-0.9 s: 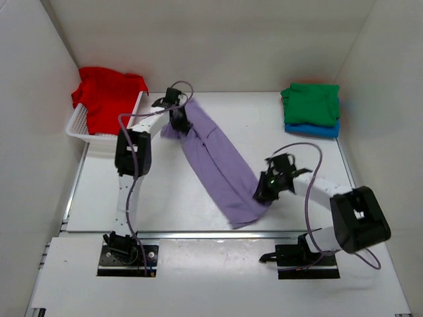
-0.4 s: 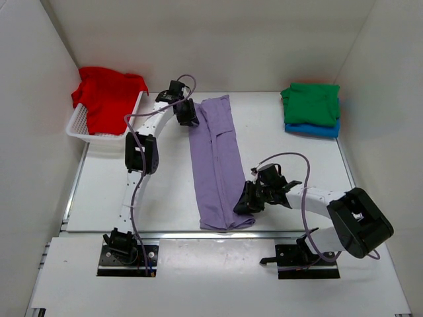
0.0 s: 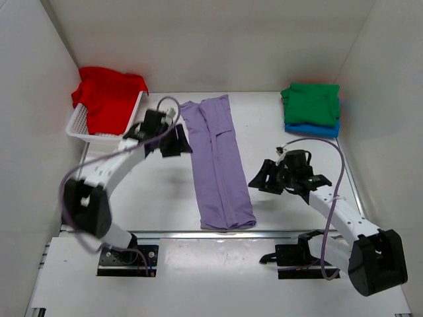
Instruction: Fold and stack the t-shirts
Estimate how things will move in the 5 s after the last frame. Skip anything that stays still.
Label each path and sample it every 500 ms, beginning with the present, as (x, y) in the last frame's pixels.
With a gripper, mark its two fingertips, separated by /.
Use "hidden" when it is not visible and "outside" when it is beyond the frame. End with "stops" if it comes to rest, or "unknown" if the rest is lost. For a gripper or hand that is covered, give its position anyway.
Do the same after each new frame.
purple t-shirt: (217, 163) (217, 163) (214, 169) (212, 154) (211, 148) (211, 147) (211, 164) (211, 164) (211, 148) (208, 145) (222, 141)
robot's left gripper: (180, 155)/(193, 152) (194, 215)/(207, 212) (203, 228)/(204, 228) (198, 194)/(199, 194) (185, 160)/(194, 150) (191, 191)/(201, 181) (191, 199)/(191, 199) (184, 204)/(185, 204) (174, 122)/(181, 115) (172, 154)/(178, 147) (168, 155)/(173, 149)
robot's right gripper: (249, 186)/(257, 188) (246, 221)/(253, 223) (245, 232)/(245, 232) (240, 193)/(240, 193) (239, 154)/(246, 156) (233, 187)/(241, 191) (234, 199)/(234, 199) (235, 194)/(235, 194) (236, 116)/(244, 120) (226, 136)/(234, 139) (223, 144)/(224, 144)

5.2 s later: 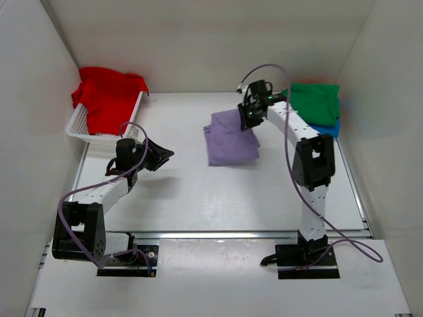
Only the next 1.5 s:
purple t-shirt: (231, 139) (288, 108) (311, 100) (311, 100)
robot's left gripper: (168, 159)/(173, 152) (169, 162)/(176, 155) (166, 160)/(179, 151) (161, 165)/(177, 162)
robot's right gripper: (244, 127)/(245, 127) (316, 80)/(317, 80) (319, 85)/(334, 84) (319, 106)/(349, 106)

